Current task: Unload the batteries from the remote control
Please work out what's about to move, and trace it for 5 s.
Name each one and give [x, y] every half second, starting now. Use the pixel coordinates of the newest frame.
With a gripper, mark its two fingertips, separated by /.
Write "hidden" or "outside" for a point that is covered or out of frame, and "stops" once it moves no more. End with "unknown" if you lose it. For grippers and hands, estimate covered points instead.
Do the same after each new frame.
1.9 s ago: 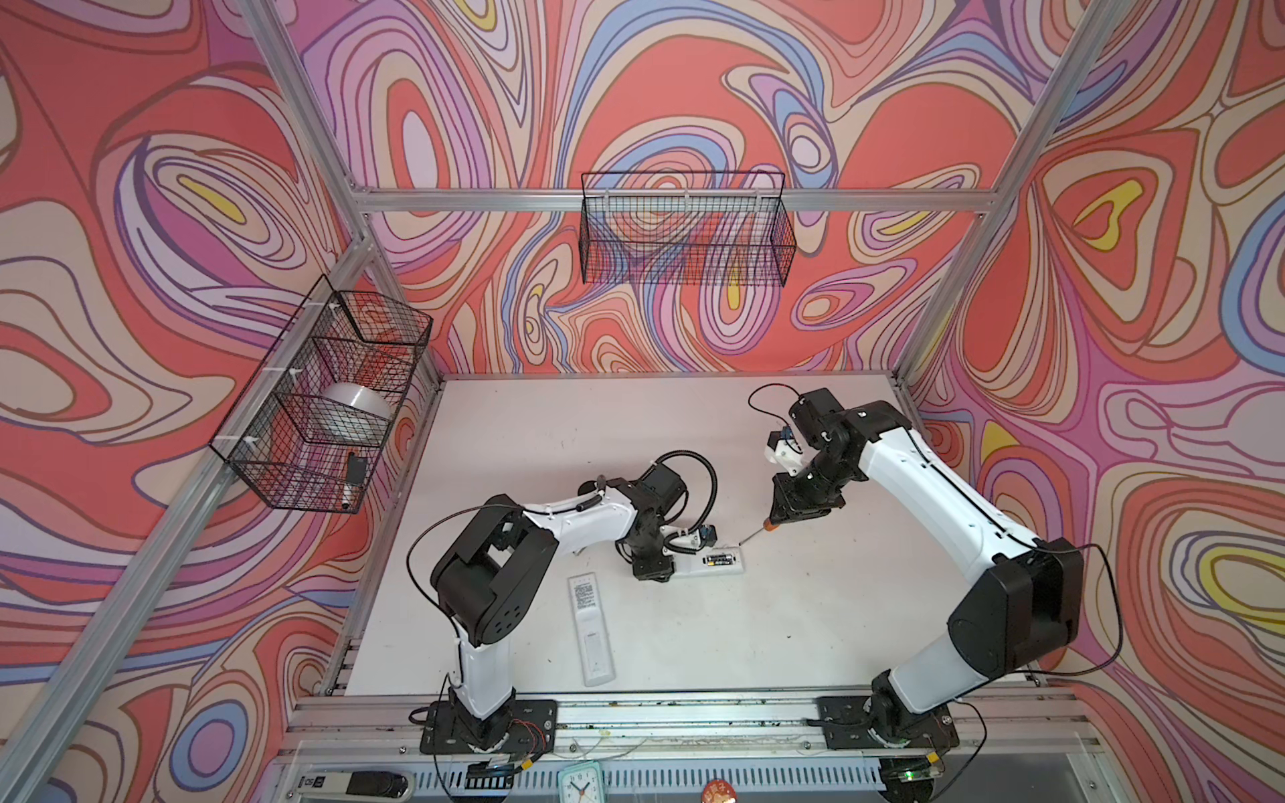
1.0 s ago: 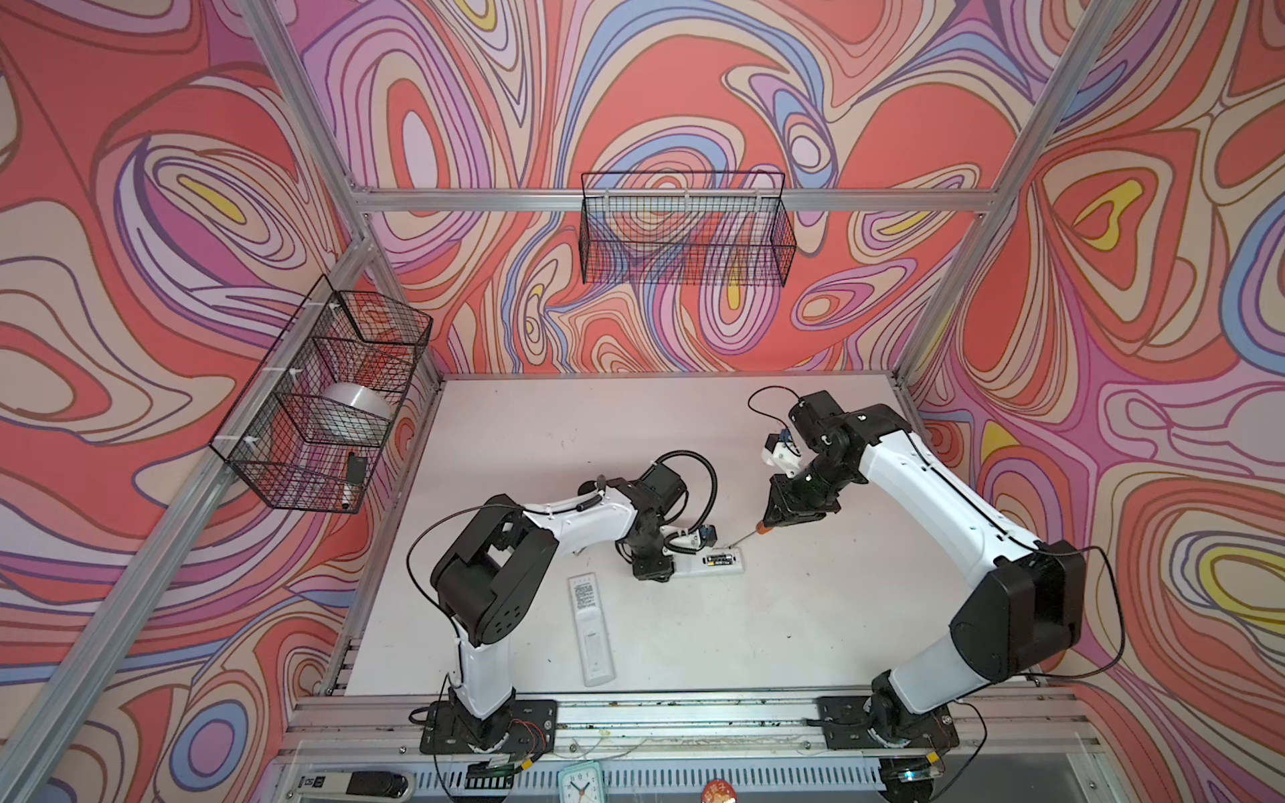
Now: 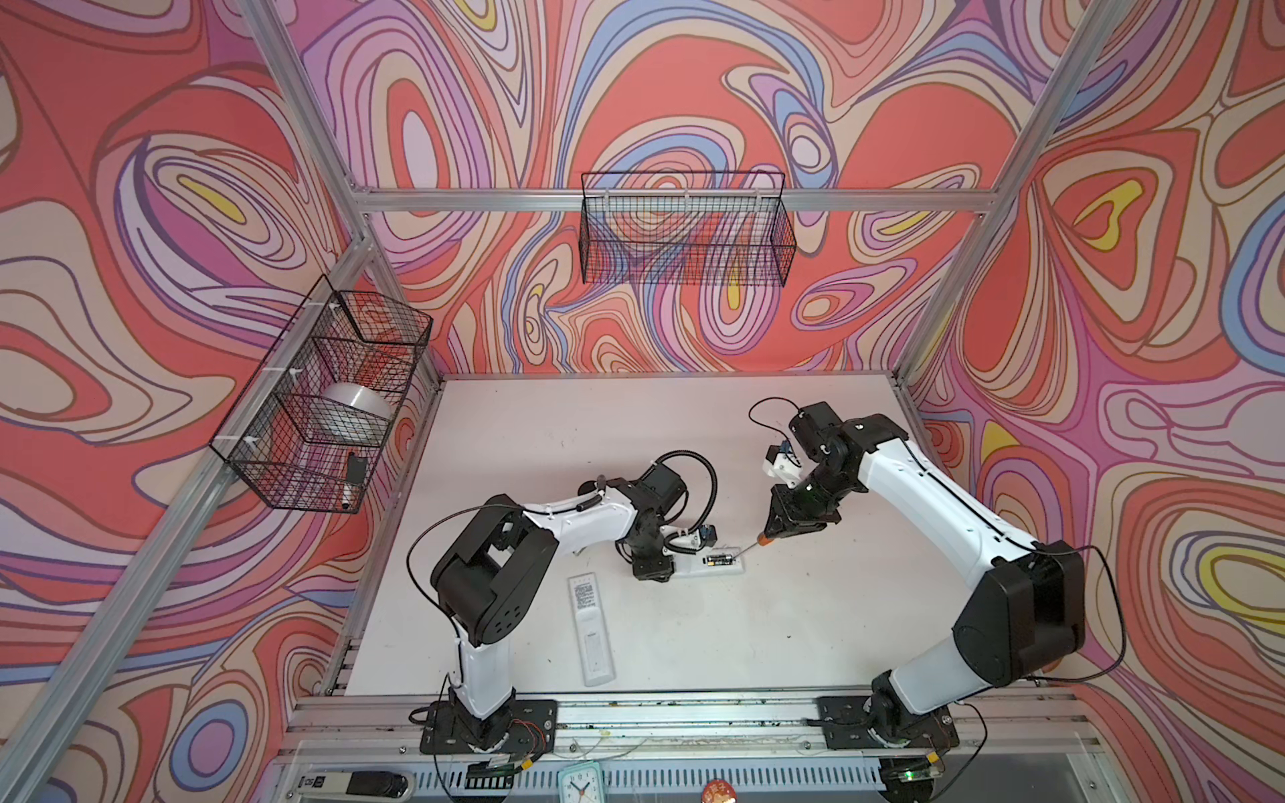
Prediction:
orange and black screwdriver: [763, 540] [757, 534] [750, 528] [759, 537] [759, 542] [756, 542] [746, 546] [751, 549] [751, 550] [756, 545] [759, 504]
small black battery: [719, 558] [716, 557] [711, 556] [711, 556] [711, 556] [711, 556] [711, 554] [715, 537] [720, 488] [727, 467] [732, 457]
small black battery: [719, 564] [717, 563] [715, 562] [715, 562] [715, 562] [715, 562] [715, 562] [717, 561] [717, 557] [718, 535] [717, 525]

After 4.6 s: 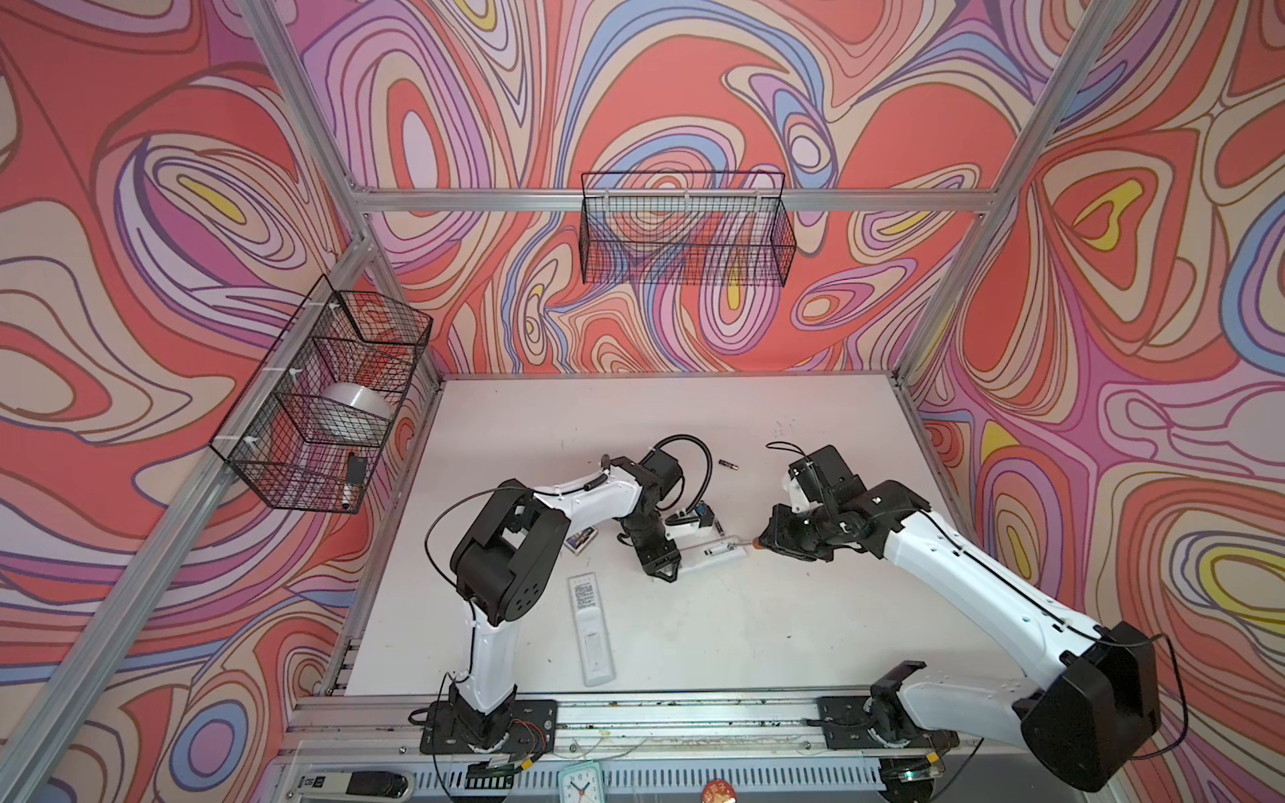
orange and black screwdriver: [757, 544] [759, 494] [749, 456] [727, 428] [707, 414] [710, 426] [714, 431] [703, 458] [699, 474] [707, 478] [750, 488]
robot's left gripper: [665, 561]/[673, 579] [661, 562]/[669, 581] [652, 536]/[672, 579] [658, 455]/[681, 431] [691, 416]/[688, 386] [696, 407]/[695, 396] [698, 404]/[697, 402] [697, 420]/[697, 419] [699, 432]/[700, 431] [690, 440]/[701, 424] [638, 464]/[661, 432]
robot's right gripper: [762, 541]/[774, 545] [759, 497]/[771, 500] [746, 454]/[757, 458] [728, 427]/[737, 432] [712, 415]/[719, 420] [712, 428]/[718, 434] [709, 429]/[722, 440] [704, 445]/[743, 447] [688, 486]/[709, 485] [694, 486]/[706, 486] [754, 499]/[769, 497]

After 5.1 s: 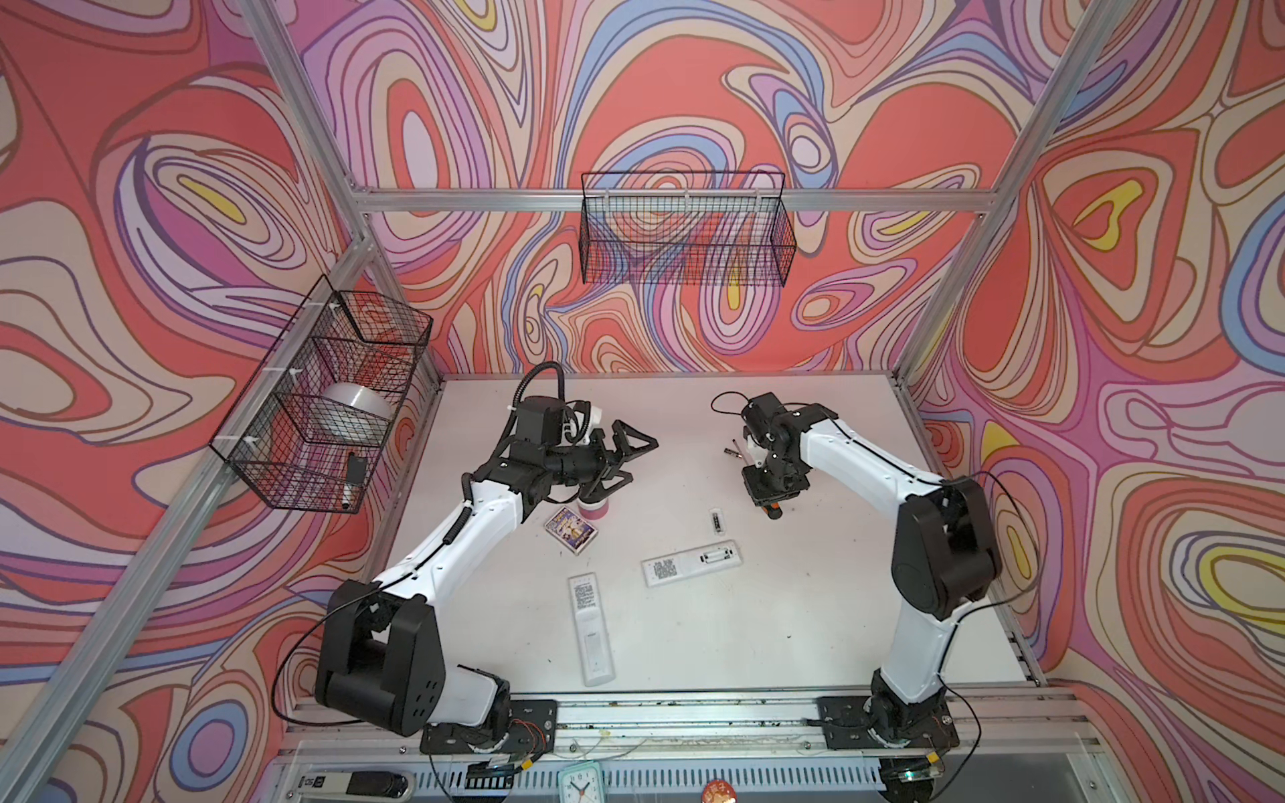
long white remote control: [590, 628] [590, 628] [590, 628] [590, 628] [590, 628] [590, 628] [592, 628] [595, 628] [596, 628] [615, 598] [636, 574]
small black battery: [717, 522] [717, 522] [698, 524] [671, 526] [645, 528] [624, 529] [612, 531] [608, 532] hidden hidden hidden
robot's left gripper: [632, 476]/[656, 444] [614, 493]/[640, 461] [612, 494]/[637, 461] [607, 495]/[634, 464] [576, 549]/[614, 520] [568, 621]/[611, 589] [577, 636]/[621, 606] [582, 632]/[610, 624] [586, 631]/[605, 628] [603, 594]/[626, 592] [625, 579]/[647, 574]
robot's right gripper: [758, 502]/[772, 499] [765, 494]/[777, 490] [757, 498]/[786, 489] [744, 463]/[778, 460] [697, 567]/[731, 570] [672, 593]/[706, 601] [663, 586]/[697, 593] [661, 582]/[695, 589] [658, 577]/[691, 583] [649, 562]/[682, 568] [642, 541]/[673, 549]

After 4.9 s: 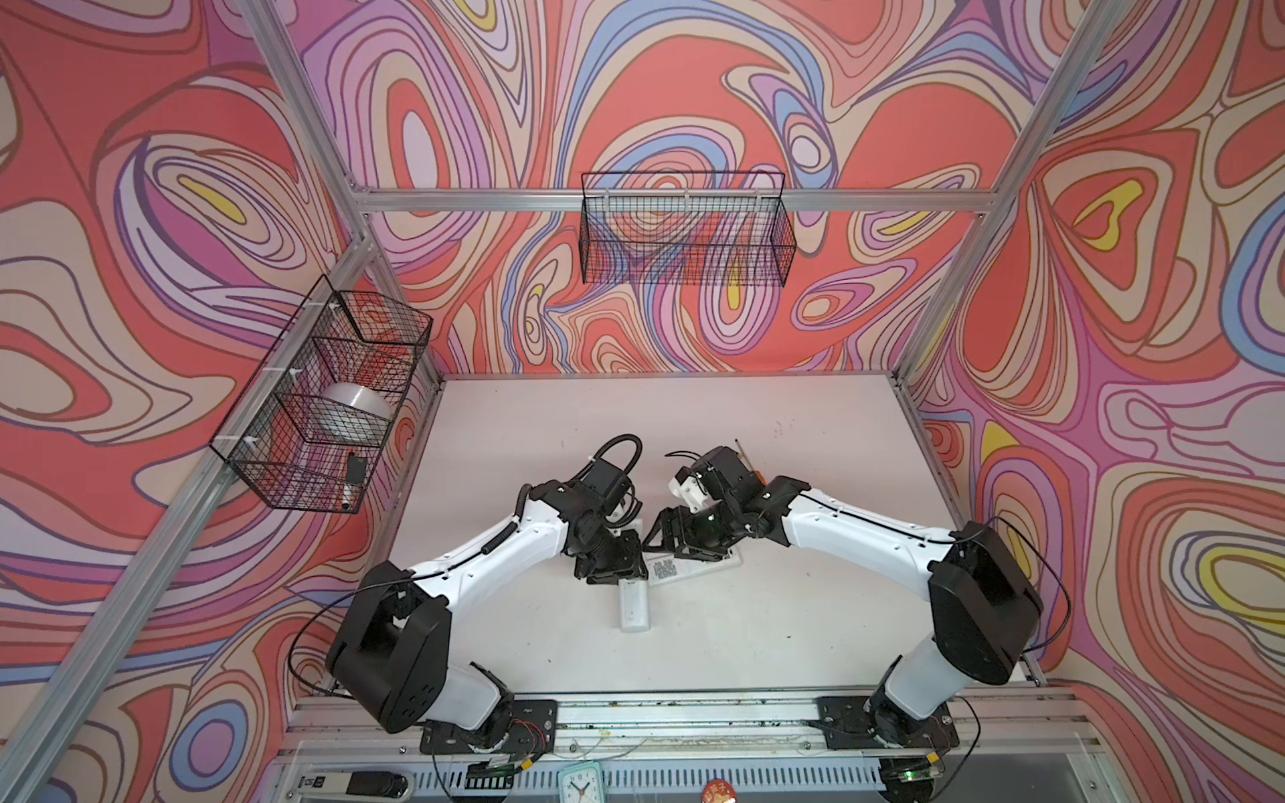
long white remote control: [632, 578] [651, 553] [660, 533] [665, 527] [672, 515] [684, 478] [681, 486] [681, 487] [677, 482] [665, 485] [660, 493]
robot's left gripper: [622, 581]/[645, 577] [639, 558]/[660, 550] [651, 540]/[671, 529] [655, 538]/[674, 526] [635, 528]/[670, 498] [672, 468]/[679, 432] [672, 456]/[671, 421] [670, 453]/[670, 441] [669, 454]/[670, 449] [641, 464]/[645, 459] [643, 471]/[650, 469]
robot's right gripper: [642, 547]/[673, 554] [660, 538]/[687, 546] [662, 562]/[684, 568] [662, 565]/[672, 568] [674, 550]/[681, 553] [690, 511]/[693, 515] [692, 519]/[694, 525] [691, 518]/[692, 523] [692, 501]/[711, 518] [716, 461]/[750, 485] [689, 482]/[725, 506]

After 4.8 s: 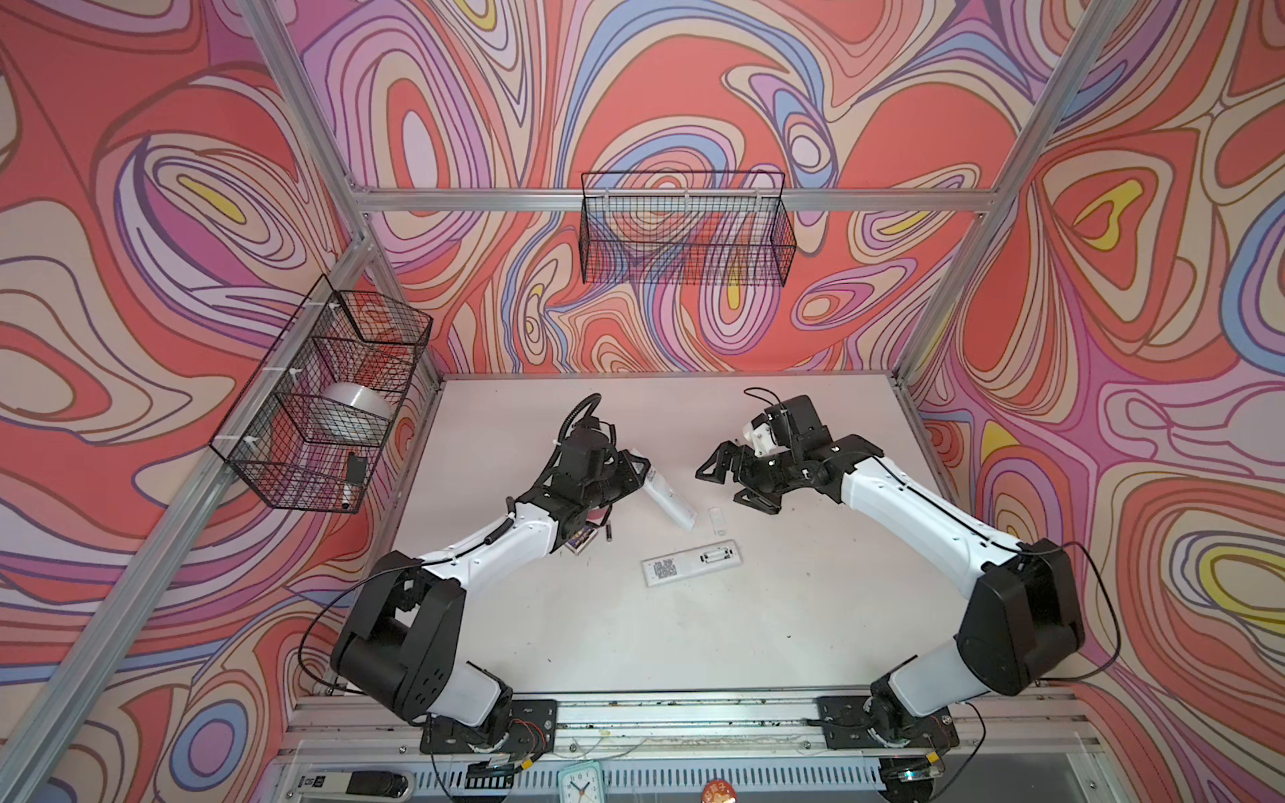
robot's right gripper: [698, 474]/[734, 498] [671, 489]/[707, 512] [665, 498]/[697, 521] [661, 498]/[690, 521] [658, 497]/[686, 520] [658, 496]/[693, 511] [686, 500]/[727, 512] [671, 490]/[709, 506] [664, 499]/[687, 509] [673, 511]/[682, 514] [682, 517]/[685, 518]

